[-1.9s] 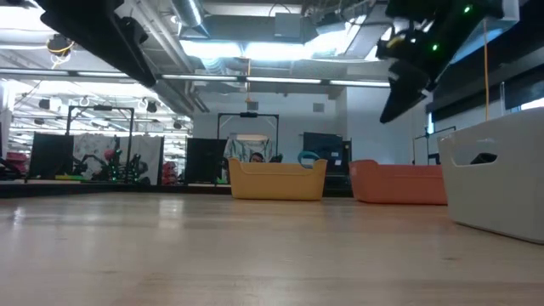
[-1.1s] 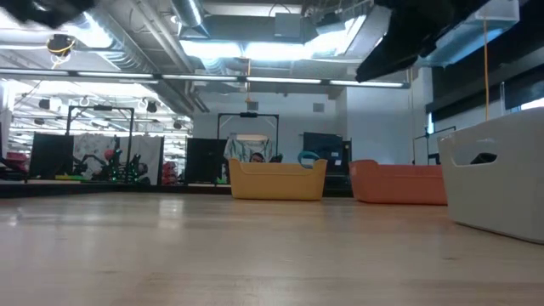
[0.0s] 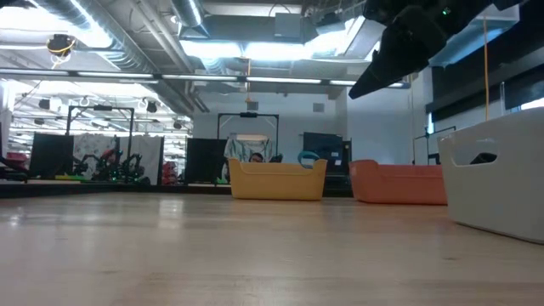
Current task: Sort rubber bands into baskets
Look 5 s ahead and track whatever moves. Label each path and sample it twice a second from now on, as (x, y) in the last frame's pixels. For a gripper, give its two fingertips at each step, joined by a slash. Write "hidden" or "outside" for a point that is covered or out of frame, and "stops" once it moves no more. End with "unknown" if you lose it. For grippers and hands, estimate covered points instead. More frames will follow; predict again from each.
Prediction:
wide blue rubber band: hidden hidden hidden hidden hidden (33, 87) (161, 67) (200, 73) (249, 80) (272, 83) (273, 83)
wide blue rubber band: hidden hidden hidden hidden hidden hidden (177, 91) (187, 174) (191, 207) stops
wide blue rubber band: hidden hidden hidden hidden hidden hidden (31, 194) (26, 200) stops
robot's left gripper: outside outside outside outside outside outside (147, 8)/(146, 7) (201, 25)/(201, 24) (245, 17)/(244, 16) (259, 20)/(259, 19) (261, 26)/(260, 20)
robot's right gripper: (351, 94)/(351, 97) (351, 94)/(351, 97) (351, 94)/(351, 97) (351, 94)/(351, 97) (351, 93)/(351, 97) (351, 93)/(351, 97) (327, 66)/(325, 82) (269, 57)/(273, 74) (251, 55)/(257, 74) (252, 57)/(252, 63) (255, 77)/(255, 78)

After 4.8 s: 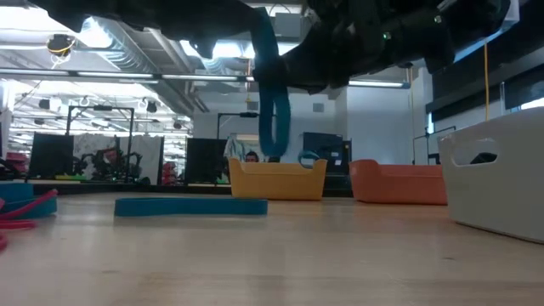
wide blue rubber band: (271, 82) (275, 84) (279, 87) (281, 112) (294, 131) (280, 173) stops
robot's left gripper: (259, 20)/(259, 19) (259, 31)/(253, 16) (209, 78)/(198, 68) (210, 88)/(202, 81) (211, 90)/(205, 83) (211, 91)/(205, 83) (208, 96)/(202, 88) stops
robot's right gripper: (256, 76)/(255, 78) (257, 84)/(257, 85) (269, 84)/(270, 83) (274, 105)/(275, 104) (285, 122)/(286, 121) (277, 131)/(284, 130) (256, 98)/(256, 102) (231, 126)/(232, 131) (233, 185)/(233, 180) (238, 207)/(236, 201) (238, 205)/(238, 204)

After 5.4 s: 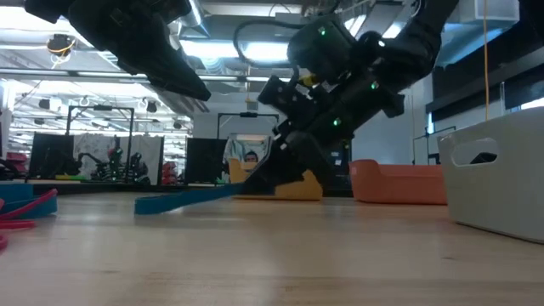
wide blue rubber band: (202, 196) (228, 173) (252, 146) (262, 126) (271, 154) (281, 169) stops
robot's left gripper: (207, 96)/(201, 88) (207, 96)/(201, 88) (207, 96)/(201, 88) (209, 95)/(204, 87) (209, 95)/(204, 87) (209, 95)/(204, 87) (211, 86)/(206, 76) (188, 56)/(166, 42) (114, 65)/(64, 47) (41, 162)/outside (39, 198)/outside
robot's right gripper: (243, 189)/(243, 188) (265, 154)/(265, 154) (280, 99)/(280, 99) (278, 105)/(279, 104) (278, 133)/(279, 133) (278, 140)/(287, 137) (279, 78)/(282, 81) (347, 83)/(324, 96) (337, 73)/(316, 87) (331, 76)/(314, 89) (330, 77)/(313, 88)

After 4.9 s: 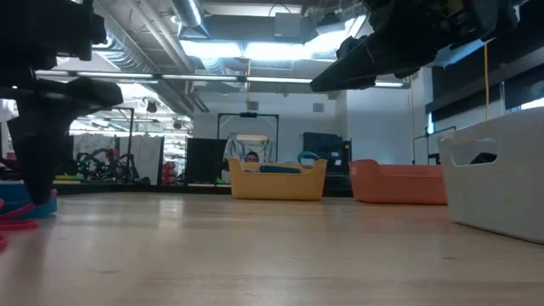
thin pink rubber band: (23, 212) (23, 214) (23, 215) (47, 205) (162, 155) (240, 112) (251, 98) (263, 85) (288, 75) (334, 70) (364, 94)
robot's left gripper: (36, 199)/outside (47, 198)/outside (43, 220)/(7, 229) (31, 227)/(30, 227) (171, 97)/(171, 97) (249, 48)/(249, 48) (275, 17)/(275, 17) (278, 14)/(278, 13) (277, 10)/(274, 4) (231, 18)/(225, 6) (228, 38)/(223, 29)
robot's right gripper: (330, 77)/(313, 88) (330, 77)/(313, 88) (330, 76)/(313, 88) (329, 75)/(312, 87) (322, 79)/(311, 93) (302, 77)/(292, 94) (276, 48)/(270, 68) (271, 46)/(271, 48) (272, 56)/(272, 56) (327, 40)/(327, 40) (362, 89)/(362, 89)

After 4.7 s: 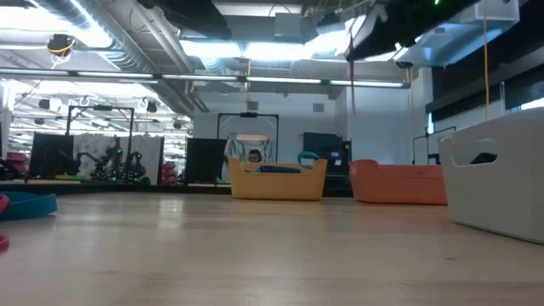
thin pink rubber band: (352, 68) (373, 111) (394, 154) hidden hidden hidden hidden hidden hidden hidden hidden
thin pink rubber band: (3, 226) (3, 226) (3, 226) (3, 226) (3, 226) (3, 226) (3, 226) (3, 226) (4, 230) (4, 236) (32, 225)
robot's left gripper: (227, 35)/(222, 26) (228, 38)/(223, 30) (229, 37)/(224, 28) (229, 37)/(224, 29) (229, 37)/(224, 29) (231, 34)/(226, 25) (159, 48)/(141, 36) (93, 112)/(64, 106) (27, 169)/outside outside (30, 215)/(27, 216)
robot's right gripper: (346, 57)/(346, 57) (374, 112)/(374, 112) (389, 151)/(393, 151) (356, 127)/(365, 131) (333, 83)/(337, 93) (329, 67)/(332, 79) (323, 78)/(326, 90) (323, 59)/(321, 75) (325, 53)/(322, 69) stops

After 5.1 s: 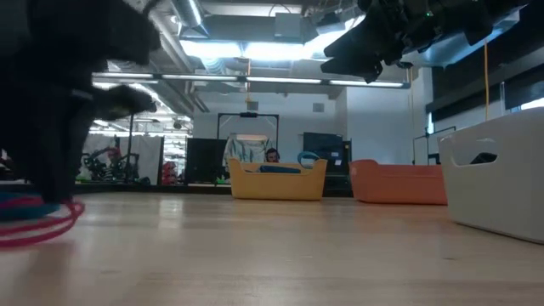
thin pink rubber band: (39, 223) (180, 108) (233, 86) (263, 79) (269, 78) (267, 81) (274, 81) (306, 90) (337, 100) (370, 121) (388, 139)
robot's left gripper: (55, 199)/(55, 199) (172, 85)/(172, 85) (224, 62)/(224, 62) (252, 55)/(252, 55) (259, 54)/(259, 54) (259, 54)/(259, 54) (257, 56)/(260, 54) (234, 60)/(235, 58) (220, 60)/(220, 57) stops
robot's right gripper: (325, 53)/(322, 69) (325, 52)/(321, 68) (310, 38)/(300, 59) (291, 36)/(283, 59) (269, 53)/(266, 71) (268, 59)/(268, 60) (269, 52)/(269, 53) (301, 58)/(301, 58) (336, 70)/(336, 70) (361, 111)/(361, 111) (387, 138)/(387, 138)

